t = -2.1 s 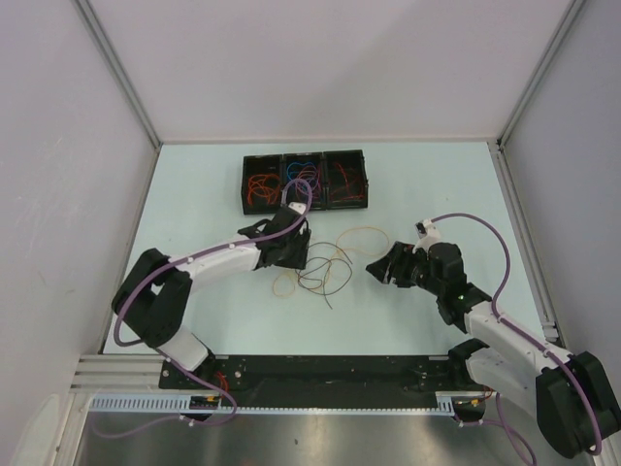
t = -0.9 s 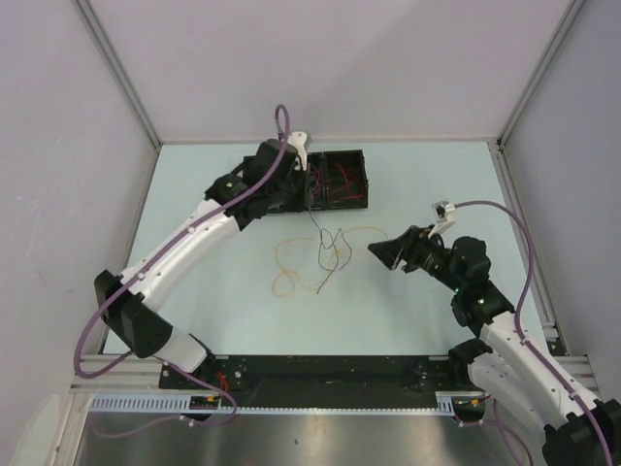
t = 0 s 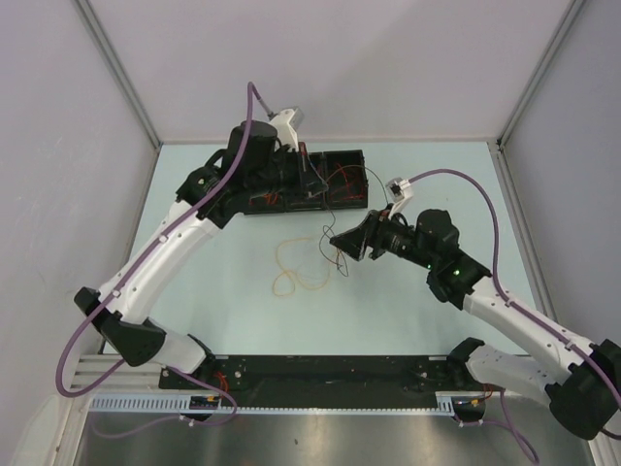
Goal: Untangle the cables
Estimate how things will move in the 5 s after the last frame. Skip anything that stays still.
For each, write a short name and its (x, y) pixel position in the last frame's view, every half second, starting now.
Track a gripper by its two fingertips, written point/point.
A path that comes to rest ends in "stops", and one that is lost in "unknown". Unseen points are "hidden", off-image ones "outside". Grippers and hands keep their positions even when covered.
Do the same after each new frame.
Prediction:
dark brown cable: (342, 221) (342, 223) (343, 225) (337, 242) (335, 224) (326, 205) (334, 190) (342, 174) (347, 165) (354, 165) (353, 168)
robot's left gripper: (327, 186)/(327, 186) (331, 190)/(331, 190) (330, 191)/(330, 191) (306, 206)/(307, 206) (281, 237)/(306, 234) (228, 255)/(262, 255) (201, 253)/(238, 249) stops
robot's right gripper: (331, 239)/(345, 233) (323, 238)/(335, 235) (321, 235)/(322, 235) (326, 228)/(326, 228) (328, 201)/(328, 201) (332, 178)/(332, 178) (343, 141)/(343, 141) (344, 139)/(344, 139) (343, 146)/(343, 146) (352, 140)/(352, 140) (353, 146)/(353, 146)

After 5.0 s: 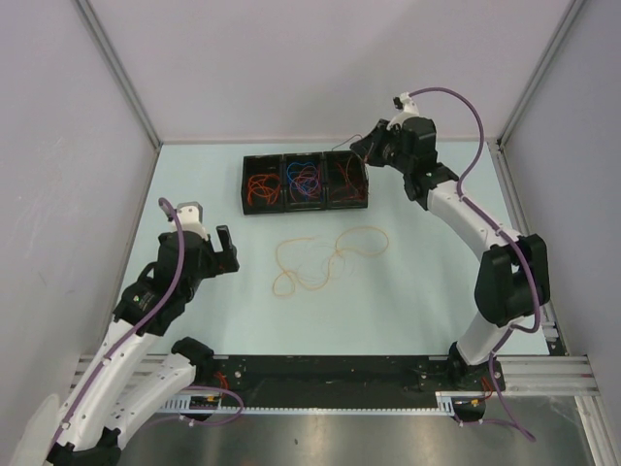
dark brown cable: (353, 168) (351, 167) (349, 161) (350, 158) (343, 150) (331, 138) (332, 140) (340, 143) (343, 146) (343, 150) (344, 154)
robot's right gripper: (353, 146)/(353, 146) (351, 142)/(351, 142) (347, 135)/(347, 135) (347, 134)/(347, 134) (343, 129)/(343, 129) (330, 114)/(330, 114) (334, 118)/(334, 118) (341, 129)/(341, 129) (342, 116)/(342, 116) (343, 125)/(343, 125) (343, 131)/(343, 131)

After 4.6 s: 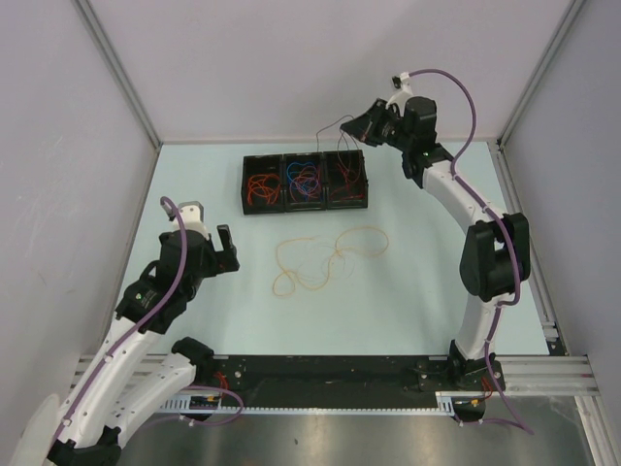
dark brown cable: (343, 150) (344, 155) (345, 153) (344, 150) (345, 152) (345, 156) (345, 158) (347, 166) (348, 169) stops
robot's left gripper: (196, 253)/(233, 248) (196, 253)/(232, 248) (195, 253)/(232, 248) (195, 253)/(232, 247) (195, 253)/(231, 247) (195, 253)/(231, 247) (195, 253)/(231, 247) (195, 253)/(231, 247) (195, 253)/(232, 248) (196, 253)/(232, 248) (215, 244)/(245, 240)
robot's right gripper: (343, 126)/(343, 126) (343, 132)/(343, 132) (347, 128)/(347, 128) (348, 129)/(348, 129) (348, 130)/(348, 130) (347, 134)/(347, 134) (347, 138)/(347, 138) (348, 145)/(348, 145) (351, 151)/(351, 151) stops

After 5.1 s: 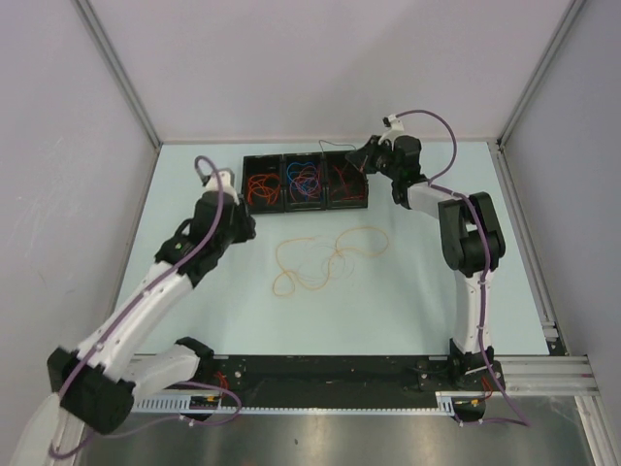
robot's left gripper: (241, 222)/(253, 220) (316, 122)/(316, 122) (334, 131)/(334, 131) (336, 157)/(336, 157) (337, 158)/(337, 158) (337, 165)/(337, 165) stops
robot's right gripper: (348, 156)/(348, 156) (349, 149)/(349, 149) (347, 142)/(347, 142) (344, 149)/(344, 149) (339, 149)/(339, 149) (341, 153)/(341, 153) (336, 158)/(350, 156) (340, 150)/(358, 149) (351, 170)/(368, 170) (351, 180)/(362, 182) (351, 181)/(351, 181)

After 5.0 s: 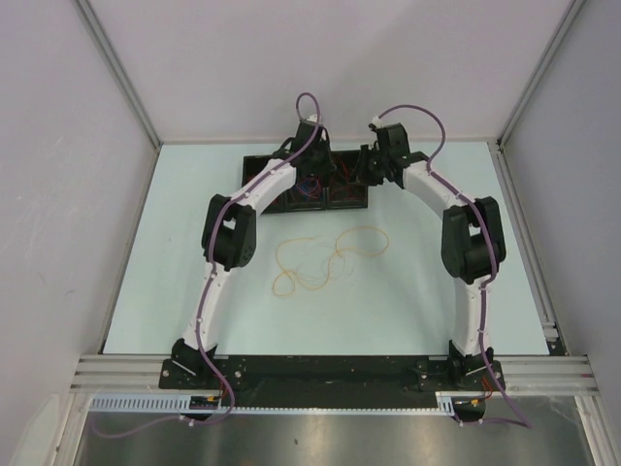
robot's left gripper: (334, 168)/(334, 168) (340, 165)/(340, 165) (327, 164)/(327, 164) (307, 156)/(320, 155) (288, 225)/(314, 227) (307, 240)/(328, 254) (314, 229)/(328, 244) (313, 236)/(326, 250) (315, 235)/(328, 249) (319, 236)/(322, 238) (326, 248)/(326, 248)
robot's right gripper: (351, 181)/(351, 181) (343, 182)/(343, 182) (346, 181)/(346, 181) (348, 170)/(353, 171) (366, 204)/(378, 206) (370, 242)/(390, 247) (370, 241)/(388, 247) (367, 242)/(383, 247) stops

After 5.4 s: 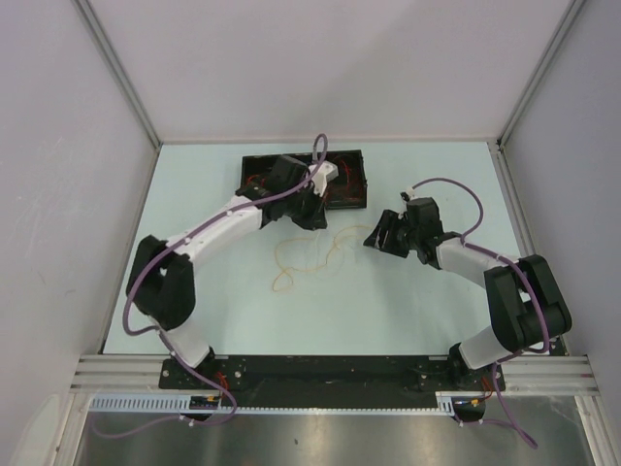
white cable: (321, 251) (329, 211) (316, 194) (296, 193) (295, 193) (299, 192) (294, 192) (279, 192) (265, 165) (254, 146) (254, 159)
yellow-orange cable: (323, 254) (314, 253) (311, 255) (302, 253) (304, 251) (308, 250) (309, 252) (313, 257) (320, 263) stops
robot's left gripper: (326, 226)/(326, 226) (322, 179)/(322, 179) (305, 142)/(305, 142) (279, 147)/(279, 147) (275, 154)/(275, 154) (280, 163)/(280, 163) (281, 163)/(281, 163) (248, 141)/(248, 141) (221, 94)/(221, 94) (202, 90)/(202, 90) (225, 106)/(225, 106)
robot's right gripper: (365, 243)/(380, 247) (367, 243)/(381, 248) (367, 244)/(381, 249) (368, 245)/(382, 249) (354, 220)/(364, 229) (324, 211)/(333, 221) (322, 213)/(322, 213) (348, 225)/(348, 225) (372, 255)/(372, 255) stops

